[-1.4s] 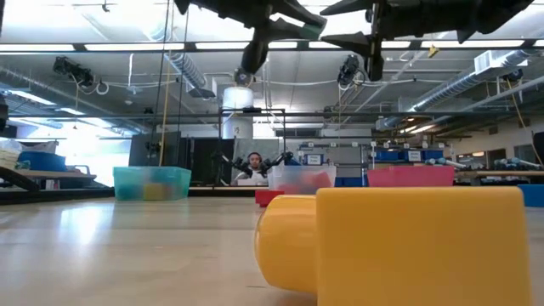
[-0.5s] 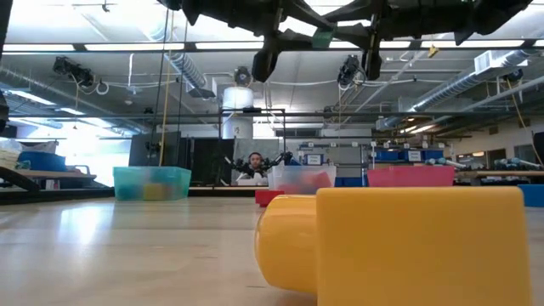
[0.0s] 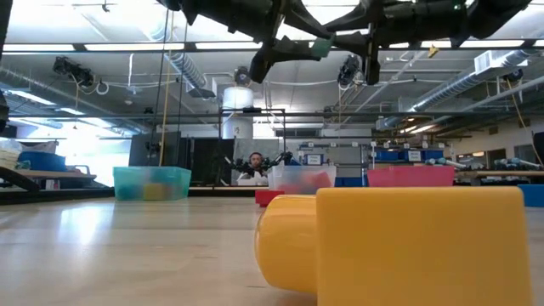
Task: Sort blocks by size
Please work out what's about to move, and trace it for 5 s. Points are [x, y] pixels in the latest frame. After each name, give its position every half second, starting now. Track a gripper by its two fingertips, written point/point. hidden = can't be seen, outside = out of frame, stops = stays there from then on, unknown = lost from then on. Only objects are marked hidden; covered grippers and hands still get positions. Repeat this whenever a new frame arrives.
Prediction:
small green block: [321, 48] [352, 81] [383, 114] [407, 141] hidden hidden hidden hidden hidden hidden hidden
large blue block: [534, 196] [534, 196] [534, 196] [534, 196] [534, 196] [534, 196] [534, 196] [534, 196] [504, 179] [372, 94] [339, 48]
robot's left gripper: [322, 56]/[331, 36] [311, 76]/[320, 59] [297, 95]/[307, 80] [297, 96]/[307, 82] [292, 101]/[303, 87] [291, 101]/[303, 88] [293, 99]/[304, 85] [292, 99]/[304, 85] [292, 98]/[304, 84] [301, 88]/[313, 73] [325, 47]/[333, 29]
robot's right gripper: [320, 32]/[320, 40] [322, 44]/[323, 51] [344, 91]/[346, 95] [396, 147]/[400, 148] [395, 160]/[410, 162] [458, 139]/[474, 139] [502, 183]/[523, 182] [530, 204]/outside [508, 201]/[515, 200] [356, 85]/[361, 98] [330, 34]/[331, 49]

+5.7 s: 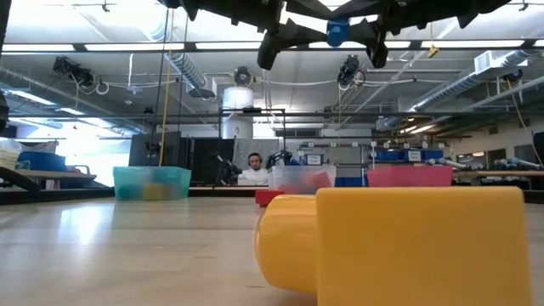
large blue block: [337, 32] [335, 32] [334, 32] [332, 35] [246, 68] [183, 121] [145, 152] hidden hidden hidden hidden
robot's left gripper: [327, 40]/[335, 21] [331, 34]/[338, 14] [346, 38]/[352, 16] [345, 40]/[350, 23] [260, 72]/[266, 64] [174, 141]/[183, 138] [142, 160]/[154, 162] [151, 151]/[163, 153] [152, 121]/[164, 119] [160, 117]/[171, 108] [162, 115]/[173, 105]
robot's right gripper: [329, 17]/[329, 32] [331, 12]/[330, 29] [324, 13]/[322, 30] [325, 13]/[323, 33] [335, 54]/[338, 76] [339, 69]/[347, 91] [334, 66]/[343, 87] [323, 72]/[333, 93] [252, 53]/[263, 71] [248, 126]/[266, 135] [260, 188]/[276, 187]

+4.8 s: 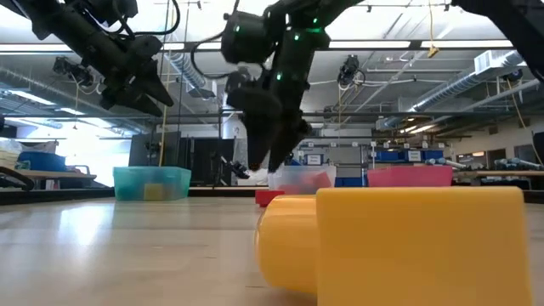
red block: [269, 198] [269, 197] [266, 195] [258, 122] [287, 115] [296, 153] [293, 181] stops
robot's left gripper: [162, 115]/[173, 105] [162, 115]/[172, 105] [163, 114]/[173, 105] [163, 114]/[173, 105] [163, 114]/[173, 105] [164, 113]/[174, 104] [165, 111]/[175, 102] [165, 111]/[175, 102] [165, 111]/[175, 102] [187, 106]/[195, 97] [239, 99]/[255, 89]
robot's right gripper: [254, 168]/[272, 170] [264, 207]/[279, 203] [262, 202]/[270, 201] [249, 124]/[258, 129] [278, 114]/[287, 118] [292, 162]/[301, 163] [285, 163]/[302, 166] [291, 162]/[302, 163] [297, 129]/[306, 132] [367, 104]/[374, 108] [434, 86]/[438, 92]

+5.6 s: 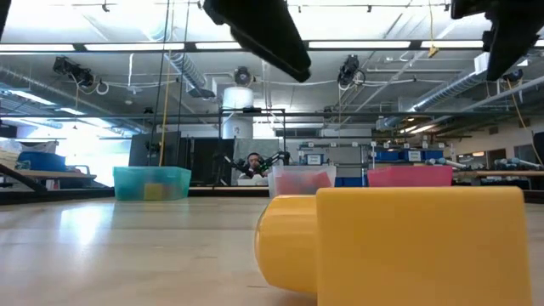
large yellow block with stud: [396, 247] [396, 247] [407, 247] [419, 246] [427, 244] [408, 245] [360, 247] [306, 247] [216, 246] [126, 245] [143, 231]
robot's left gripper: [304, 80]/[306, 70] [413, 58]/[427, 11] [483, 163]/outside [519, 155]/outside [509, 158]/outside [483, 181]/outside [456, 217]/[540, 234] [454, 203]/[529, 187] [359, 227]/[111, 258] [250, 283]/outside [212, 254]/[145, 293]
robot's right gripper: [496, 75]/[493, 82] [508, 70]/[503, 78] [512, 69]/[506, 76] [514, 68]/[508, 76] [514, 68]/[508, 76] [514, 68]/[508, 76] [513, 67]/[507, 75] [508, 63]/[502, 72] [497, 63]/[493, 71] [493, 60]/[489, 69] [489, 61]/[485, 69]

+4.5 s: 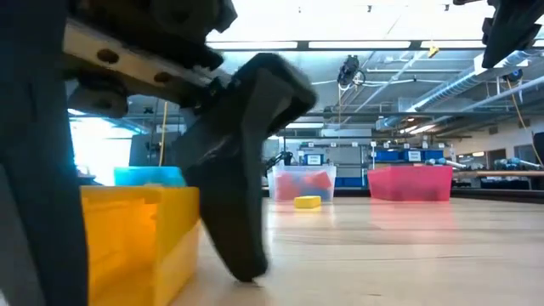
large yellow block with stud: [126, 245] [143, 231] [160, 218] [187, 209] [214, 208] [215, 208] [215, 208] [207, 208] [200, 181] [185, 133] [158, 136]
robot's left gripper: [250, 283]/outside [212, 254]/[145, 293] [218, 251]/[198, 272] [246, 208]/[244, 221] [294, 196]/[307, 204] [287, 183]/[318, 180] [235, 172]/[209, 174] [224, 212]/[177, 221] [222, 214]/[211, 218] [209, 121]/[207, 119] [161, 130]/[168, 130]
robot's right gripper: [493, 60]/[489, 69] [489, 61]/[485, 69] [488, 60]/[484, 69] [487, 60]/[484, 68] [487, 59]/[483, 68] [487, 59]/[484, 68] [486, 59]/[484, 68] [481, 69]/[479, 76] [485, 67]/[482, 75] [484, 65]/[480, 73] [457, 63]/[458, 72]

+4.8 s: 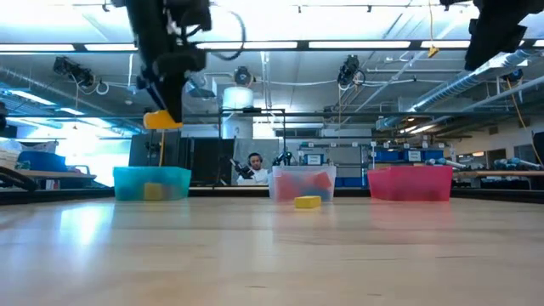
large yellow block with stud: [163, 120] [150, 160] [150, 171] stops
robot's left gripper: [175, 123]/[179, 123] [152, 145]/[166, 146] [163, 142]/[176, 143] [180, 135]/[193, 135] [186, 133]/[199, 133] [206, 115]/[219, 113] [222, 99]/[238, 91] [224, 81]/[243, 66] [219, 63]/[239, 43] [221, 59]/[234, 40] [247, 32]/[253, 13]
robot's right gripper: [472, 63]/[471, 72] [441, 69]/[446, 77] [428, 75]/[436, 82] [419, 72]/[428, 82] [432, 106]/[454, 126] outside outside outside outside outside [395, 50]/[406, 68]

